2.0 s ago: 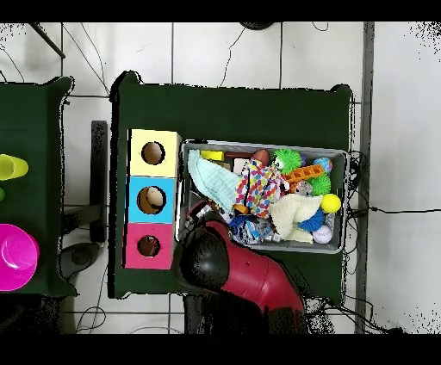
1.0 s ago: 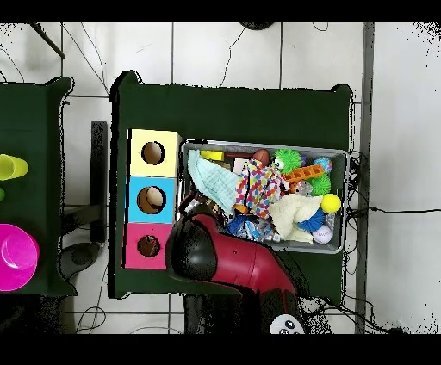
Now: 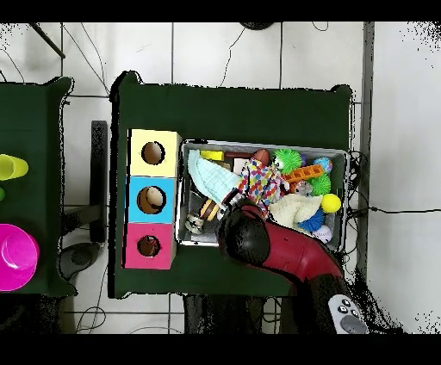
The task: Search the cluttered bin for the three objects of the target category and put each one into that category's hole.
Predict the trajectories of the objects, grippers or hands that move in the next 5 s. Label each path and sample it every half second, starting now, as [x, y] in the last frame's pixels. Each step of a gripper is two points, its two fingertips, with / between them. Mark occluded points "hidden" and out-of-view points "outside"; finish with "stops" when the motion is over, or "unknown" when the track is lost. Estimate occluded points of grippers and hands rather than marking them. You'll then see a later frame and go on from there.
light blue cloth: [213, 181] [213, 181] [212, 181] [208, 179] [206, 179] [206, 179] [205, 181] [206, 183] [208, 188] [208, 194] [207, 198]
polka-dot cloth: [261, 187] [261, 186] [258, 185] [250, 188] [247, 190] [247, 190] [246, 190] [247, 193] [247, 195] [246, 198] [246, 201]
small orange toy: [242, 207] [242, 207] [242, 207] [241, 208] [240, 209] [240, 209] [239, 210] [239, 216] [240, 220] stops
gripper: [240, 192]/[251, 201] [238, 181]/[248, 189] [230, 181]/[241, 188] [214, 189]/[225, 195] [210, 193]/[221, 199] [210, 193]/[221, 199] [208, 193]/[219, 199] [208, 195]/[219, 201] [212, 204]/[223, 210] [212, 214]/[223, 220] [209, 220]/[220, 226]

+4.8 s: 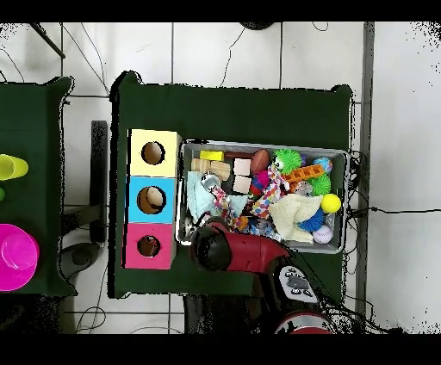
light blue cloth: [208, 196] [205, 202] [201, 209] [200, 212] stops
gripper: [211, 216]/[222, 222] [206, 224]/[217, 229] [205, 235]/[217, 241] [203, 231]/[216, 237] [205, 219]/[218, 226] [221, 211]/[233, 218] [239, 195]/[250, 203] [256, 183]/[267, 192] [286, 173]/[296, 183] [292, 185]/[302, 194] [281, 204]/[290, 212]

